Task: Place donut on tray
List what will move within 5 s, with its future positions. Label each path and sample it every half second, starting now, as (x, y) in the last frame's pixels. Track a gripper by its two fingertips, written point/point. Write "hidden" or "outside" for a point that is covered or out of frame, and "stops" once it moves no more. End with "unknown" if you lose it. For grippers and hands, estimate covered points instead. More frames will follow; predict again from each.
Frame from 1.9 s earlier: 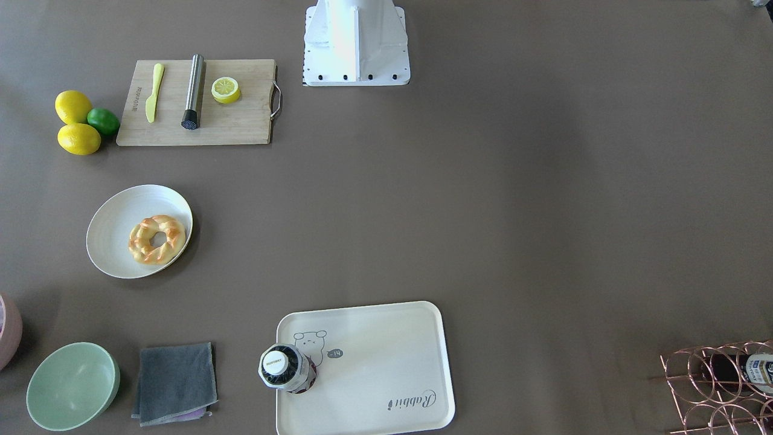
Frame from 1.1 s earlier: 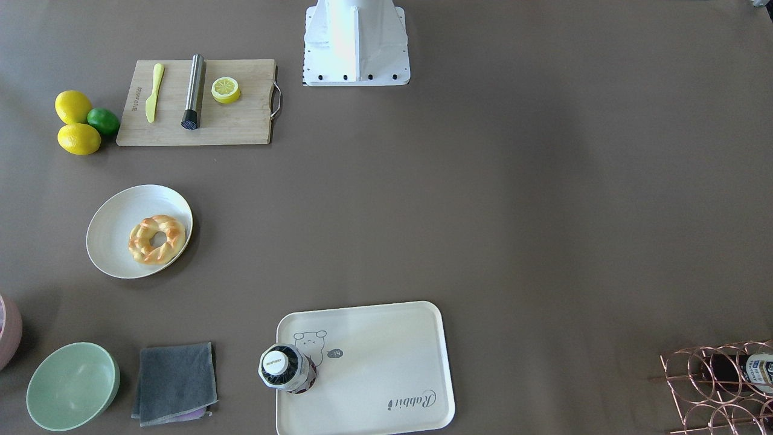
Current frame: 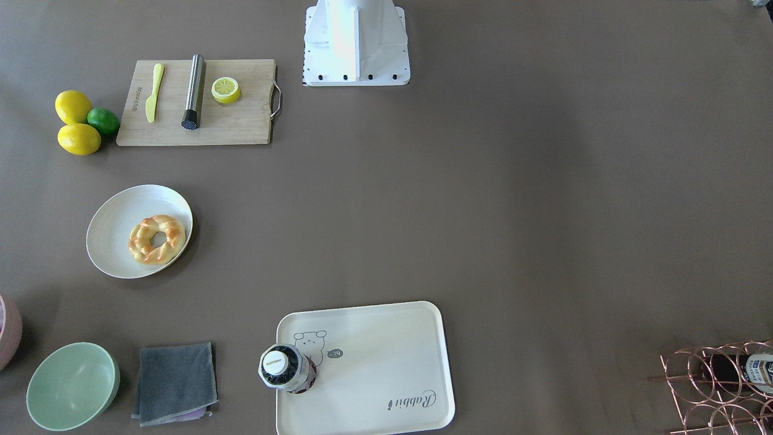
robot's left gripper: outside outside outside outside/(731, 238) (705, 260)/(654, 249) (697, 260)/(646, 248) stops
robot's right gripper: outside outside outside outside (29, 236)/outside (84, 246)/(43, 247) (106, 243)/(68, 244) (113, 233)/(87, 235) (97, 225)/(97, 225) (102, 222)/(100, 222) (112, 224)/(86, 226)

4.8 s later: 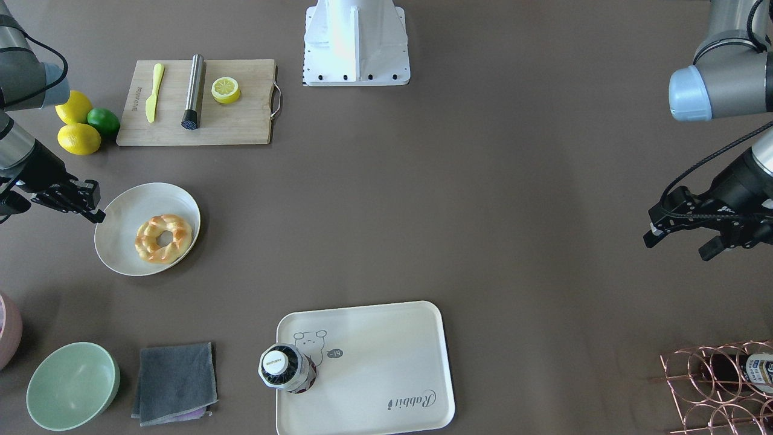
white plate: (147, 230) (151, 228) (156, 227) (179, 225) (239, 221) (300, 218) (348, 216) (396, 214) (431, 212) (433, 210) (425, 209)
golden twisted donut: (163, 238) (168, 237) (172, 236) (196, 235) (256, 234) (317, 232) (364, 231) (409, 229) (443, 228) (446, 226) (438, 225)
robot's left gripper: (700, 257)/(648, 244) (700, 257)/(648, 244) (700, 257)/(647, 244) (699, 258)/(647, 245) (683, 257)/(632, 248) (610, 247)/(564, 241) (519, 220)/(480, 215) (495, 198)/(457, 192) (482, 194)/(450, 189) (473, 195)/(458, 192) (471, 191)/(467, 190)
robot's right gripper: (107, 222)/(90, 223) (120, 231)/(89, 233) (115, 233)/(109, 234) (114, 226)/(112, 227) (135, 216)/(133, 217) (250, 215)/(247, 215) (342, 211)/(340, 211) (365, 208)/(363, 208) (380, 199)/(378, 199) (381, 198)/(379, 198) (370, 202)/(368, 202)

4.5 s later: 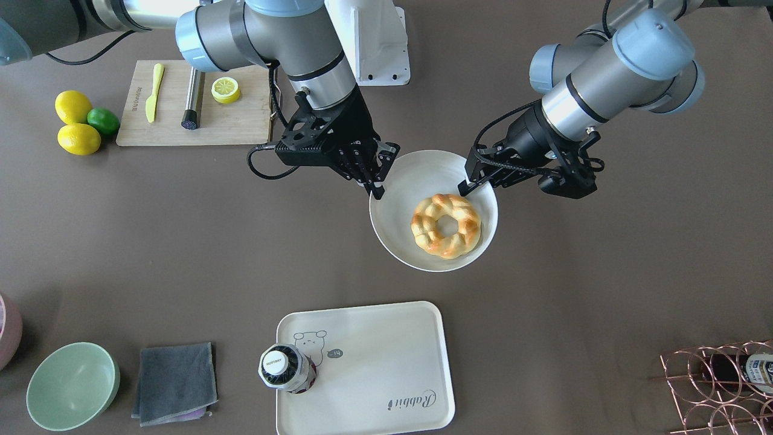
white plate: (434, 210) (425, 209) (418, 208) (419, 205) (422, 204) (430, 214) (447, 258) (464, 303) (464, 353) (412, 375) (392, 376)
golden twisted donut: (446, 226) (437, 225) (430, 223) (432, 221) (434, 217) (440, 223) (457, 266) (474, 309) (475, 358) (422, 379) (401, 379)
robot's left gripper: (472, 195)/(459, 192) (471, 191)/(466, 190) (475, 191)/(468, 190) (473, 191)/(470, 191) (474, 192)/(472, 192) (483, 198)/(482, 198) (514, 215)/(513, 215) (522, 259)/(520, 259) (514, 321)/(513, 321) (460, 341)/(459, 342) (440, 344)/(439, 345)
robot's right gripper: (381, 198)/(379, 198) (370, 202)/(368, 202) (365, 197)/(363, 197) (367, 194)/(364, 194) (369, 192)/(363, 191) (386, 178)/(349, 179) (358, 173)/(312, 174) (296, 190)/(251, 187) (261, 187)/(215, 186) (255, 187)/(209, 186) (255, 186)/(208, 187)

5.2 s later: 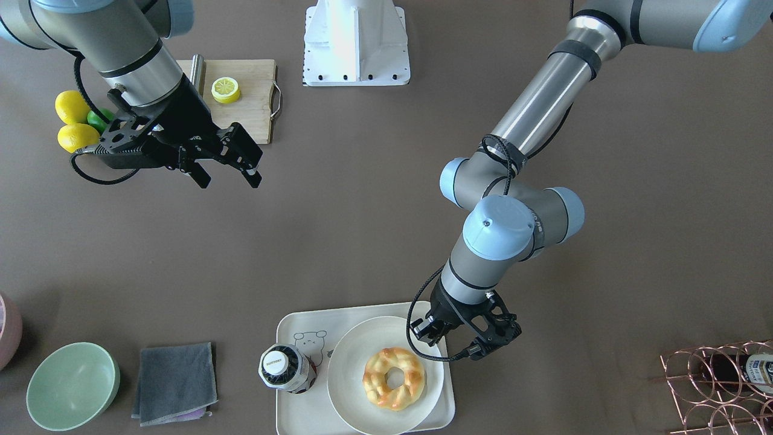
robot's left gripper: (432, 342)/(431, 343) (440, 338)/(418, 348) (513, 309)/(474, 321) (672, 286)/(626, 289) outside outside outside outside outside outside outside
robot's right gripper: (255, 186)/(208, 187) (255, 187)/(207, 187) (222, 214)/(173, 212) (98, 242)/(44, 241) outside outside outside outside outside outside outside

